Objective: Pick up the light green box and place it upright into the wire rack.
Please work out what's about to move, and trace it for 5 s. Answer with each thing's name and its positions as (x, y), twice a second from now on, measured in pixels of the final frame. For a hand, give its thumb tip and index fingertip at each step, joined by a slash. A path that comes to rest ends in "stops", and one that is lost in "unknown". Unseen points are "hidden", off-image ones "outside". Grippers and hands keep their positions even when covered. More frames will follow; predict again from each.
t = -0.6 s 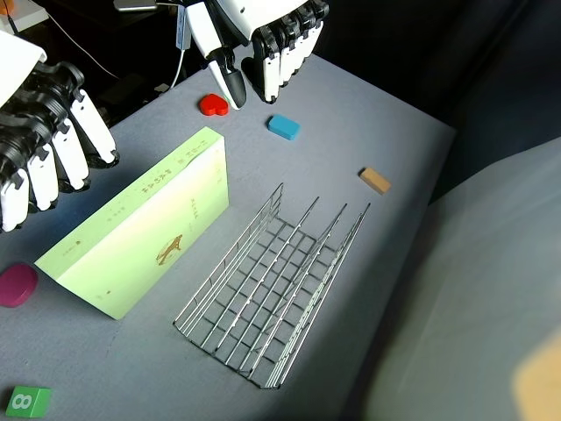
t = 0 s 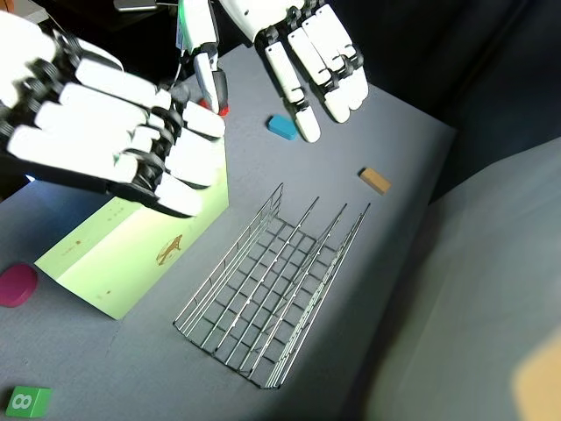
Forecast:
light green box: (142, 222) (142, 222) (142, 222) (142, 222) (142, 222) (141, 220) (136, 215) (131, 210) (169, 218) (214, 213) (236, 210)
left robot hand: (118, 88)/(219, 130) (118, 118)/(229, 146) (119, 147)/(237, 163) (127, 171)/(238, 183) (139, 180)/(235, 196) (146, 179)/(218, 191) (141, 169)/(207, 180) (136, 159)/(196, 169) (179, 148)/(251, 159) (216, 151)/(297, 152) (235, 160)/(312, 160)
right robot hand: (218, 111)/(312, 139) (254, 96)/(343, 116) (285, 83)/(371, 97) (276, 85)/(362, 104) (272, 87)/(355, 106) (275, 86)/(353, 108) (273, 87)/(349, 110) stops

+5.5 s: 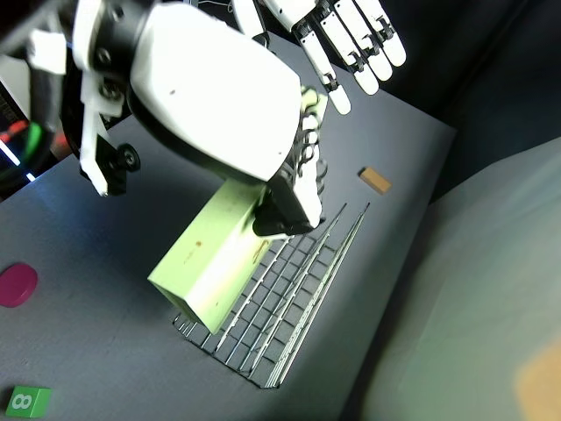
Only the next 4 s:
light green box: (241, 218) (243, 235) (243, 241) (242, 249) (240, 255) stops
left robot hand: (241, 174)/(311, 175) (245, 196)/(308, 197) (245, 203)/(302, 207) (243, 212)/(300, 218) (240, 220)/(297, 226) (229, 221)/(301, 229) (202, 215)/(303, 226) (152, 224)/(272, 234) (92, 259)/(181, 262)
right robot hand: (273, 86)/(345, 112) (270, 87)/(343, 113) (266, 88)/(339, 114) (263, 90)/(335, 117) (251, 95)/(322, 126) (242, 98)/(312, 131) (231, 103)/(300, 139) (221, 106)/(289, 143) (216, 106)/(283, 145)

